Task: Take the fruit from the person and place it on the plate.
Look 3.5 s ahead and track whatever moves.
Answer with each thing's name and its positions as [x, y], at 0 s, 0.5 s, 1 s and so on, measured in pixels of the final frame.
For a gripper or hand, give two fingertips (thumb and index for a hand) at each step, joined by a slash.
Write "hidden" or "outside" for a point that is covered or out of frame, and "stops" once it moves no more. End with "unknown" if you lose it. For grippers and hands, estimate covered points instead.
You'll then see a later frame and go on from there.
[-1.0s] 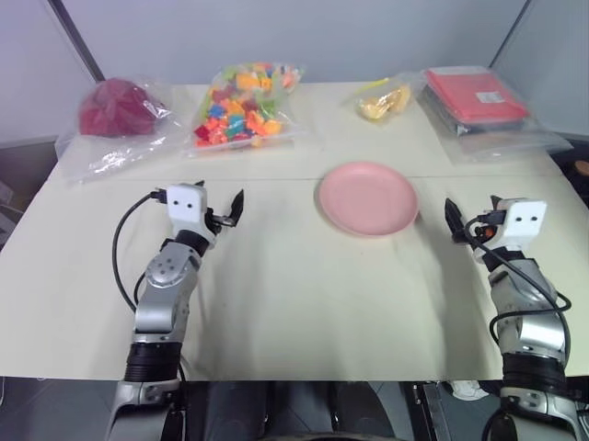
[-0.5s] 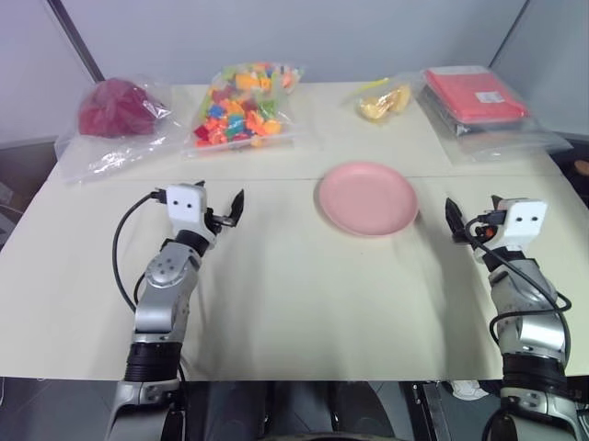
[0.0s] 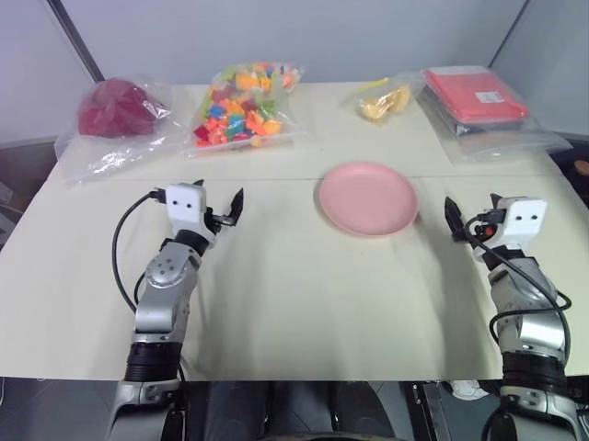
yellow-orange fruit: hidden hidden [333, 57] [311, 80] [294, 101] [285, 105] [281, 109] [310, 141]
left gripper: [203, 179]/[243, 188] [203, 179]/[243, 188] [203, 179]/[243, 188] [205, 164]/[244, 179] [213, 127]/[254, 149] [259, 90]/[294, 118] [272, 96]/[311, 119] [304, 131]/[338, 154]
right gripper: [446, 196]/[491, 193] [444, 194]/[488, 191] [441, 196]/[485, 192] [403, 195]/[441, 179] [374, 195]/[407, 168] [372, 196]/[406, 170] [375, 199]/[411, 175] [376, 199]/[412, 176]
person's hand: outside outside [337, 23]/[331, 70] [310, 47]/[310, 94] [289, 68]/[294, 115] [281, 70]/[288, 118] [275, 74]/[284, 122] outside

